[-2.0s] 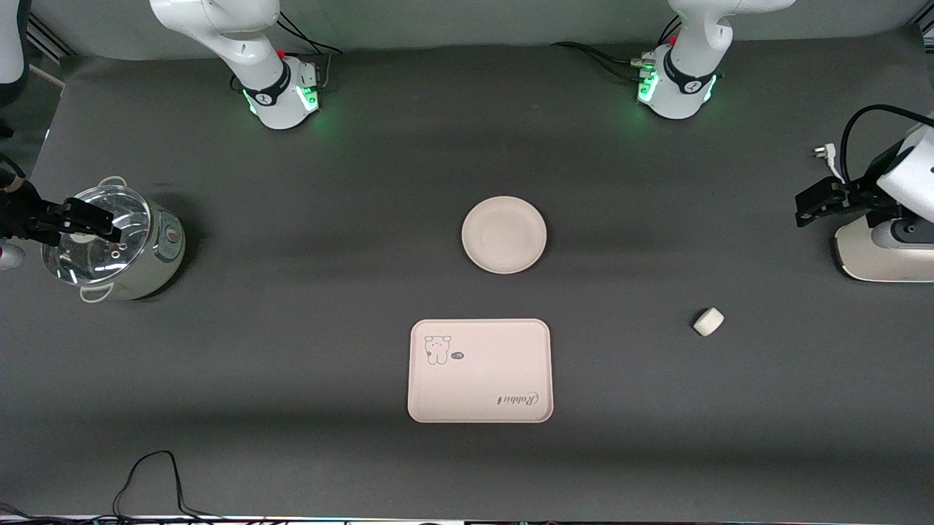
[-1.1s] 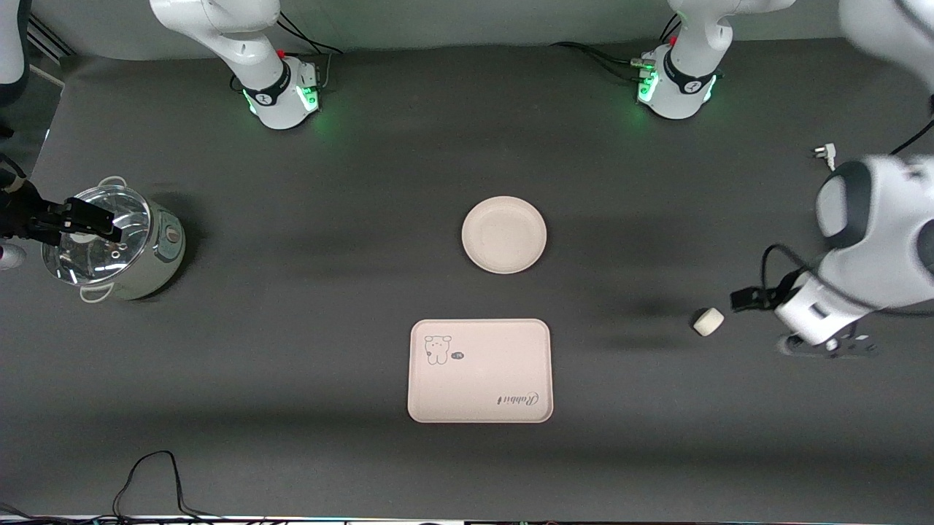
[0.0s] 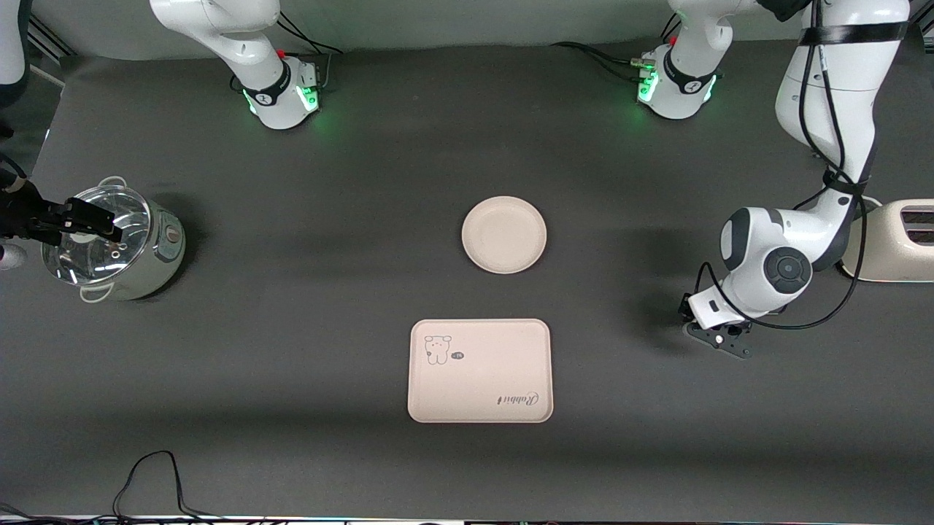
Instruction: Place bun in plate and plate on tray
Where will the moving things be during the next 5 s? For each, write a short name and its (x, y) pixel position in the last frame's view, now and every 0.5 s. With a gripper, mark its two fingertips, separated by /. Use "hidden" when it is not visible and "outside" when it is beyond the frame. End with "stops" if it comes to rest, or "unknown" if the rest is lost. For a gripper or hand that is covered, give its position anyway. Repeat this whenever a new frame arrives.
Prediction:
robot's left gripper: (685, 317)/(712, 328) (687, 313)/(693, 315) (561, 256)/(565, 257) (522, 241)/(526, 241) (503, 241)/(522, 241) (492, 238)/(529, 239) (497, 238)/(533, 239) (496, 248)/(535, 247) (564, 294)/(613, 300) (762, 306)/(819, 317) (774, 256)/(831, 263)
robot's right gripper: (62, 240)/(117, 237) (63, 240)/(118, 237) (63, 240)/(118, 237) (64, 240)/(119, 237) (65, 240)/(119, 237) (65, 240)/(119, 237) (65, 240)/(119, 237) (62, 239)/(117, 236) (102, 233)/(158, 226) (251, 197)/(306, 191) (389, 166)/(442, 160)

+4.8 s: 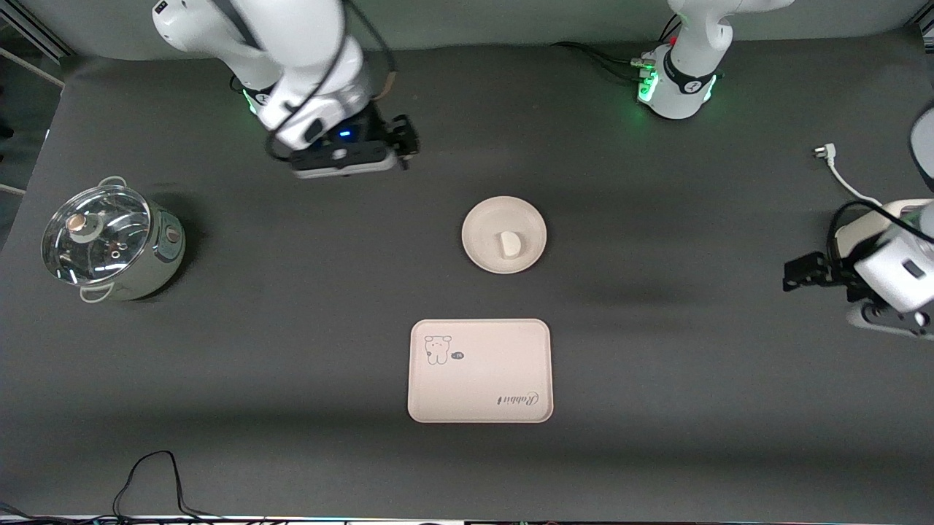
white bun: (509, 244) (509, 244) (509, 244) (509, 244) (509, 244) (509, 244) (511, 245) (514, 246) (515, 244) (503, 244) (496, 264)
round beige plate: (504, 235) (504, 235) (504, 235) (504, 235) (504, 235) (505, 235) (507, 236) (509, 237) (509, 233) (496, 233) (487, 254)
robot's left gripper: (787, 284)/(846, 294) (778, 240)/(837, 246) (783, 242)/(841, 245) (783, 241)/(843, 242) (766, 240)/(825, 242) stops
robot's right gripper: (351, 171)/(405, 165) (418, 175)/(469, 168) (437, 207)/(480, 204) (433, 223)/(470, 222) (438, 233)/(474, 232) (449, 233)/(482, 232) (459, 235)/(477, 235) (468, 236)/(470, 236) (465, 232)/(466, 232) (434, 213)/(436, 213) (432, 254)/(434, 254)

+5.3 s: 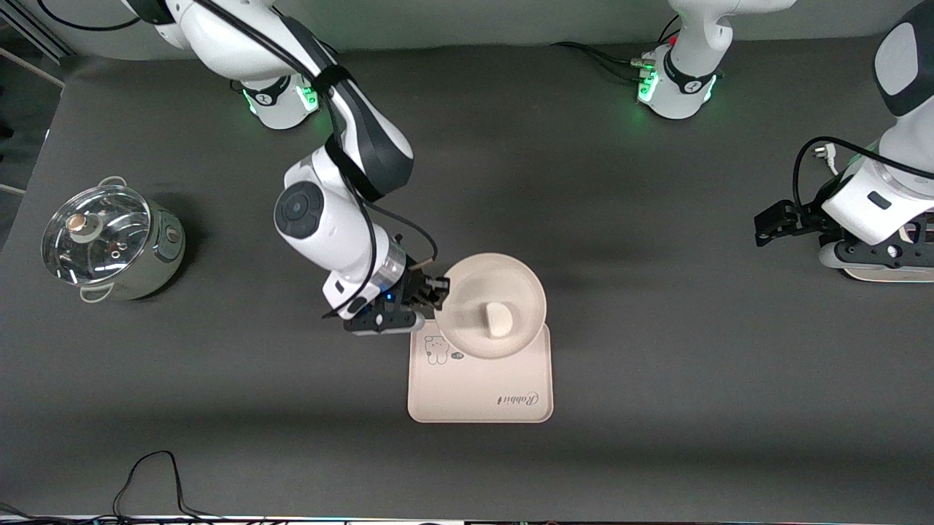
white bun: (498, 318) (502, 368) (495, 379) stops
round beige plate: (490, 306) (496, 355) (489, 365) stops
robot's left gripper: (760, 241)/(819, 244) (761, 240)/(820, 243) (760, 240)/(819, 243) (760, 239)/(819, 242) (766, 232)/(827, 234) (743, 213)/(803, 217) (725, 168)/(787, 163) (727, 156)/(789, 149) (752, 142)/(818, 132) (762, 151)/(834, 140) (816, 178)/(887, 173)
robot's right gripper: (436, 304)/(438, 303) (440, 353)/(442, 353) (438, 364)/(440, 364) (442, 357)/(443, 358) (433, 362)/(452, 364) (367, 355)/(408, 359) (218, 288)/(268, 290) (94, 240)/(150, 238) (60, 237)/(116, 237) stops

